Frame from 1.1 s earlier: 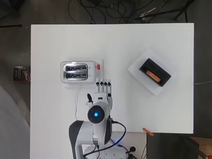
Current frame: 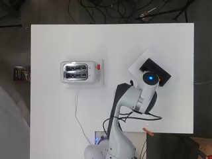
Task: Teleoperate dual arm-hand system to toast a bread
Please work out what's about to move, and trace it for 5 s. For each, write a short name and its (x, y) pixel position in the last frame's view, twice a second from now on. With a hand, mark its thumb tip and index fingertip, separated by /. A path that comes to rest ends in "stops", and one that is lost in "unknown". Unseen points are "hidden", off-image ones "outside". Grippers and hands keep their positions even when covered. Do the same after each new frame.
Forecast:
bread slice: (153, 76) hidden hidden (153, 76) (152, 78) hidden hidden hidden (125, 64) (75, 71) (43, 73)
black bread holder: (155, 73) (155, 73) (155, 73) (155, 73) (155, 74) (155, 73) (155, 74) (155, 76) stops
five-fingered robot hand: (131, 80)/(143, 72) (142, 78)/(151, 70) (149, 77)/(156, 69) (152, 79)/(158, 70) (153, 80)/(157, 76) (141, 71)/(141, 65) (139, 69)/(140, 63) (137, 68)/(139, 60) (125, 68)/(128, 60) (75, 73)/(75, 66) (43, 74)/(41, 68)

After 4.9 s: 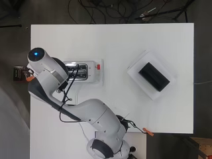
bread slice: (35, 77) (77, 59) (74, 63) hidden hidden (76, 69) stops
five-fingered robot hand: (34, 77)/(32, 72) (76, 62)/(76, 55) (73, 65)/(72, 59) (72, 69)/(71, 63) (67, 77)/(70, 67) (78, 67)/(89, 56) (91, 62)/(106, 53) (98, 63)/(114, 54) (99, 65)/(113, 58) (99, 67)/(111, 61) (96, 67)/(108, 61)

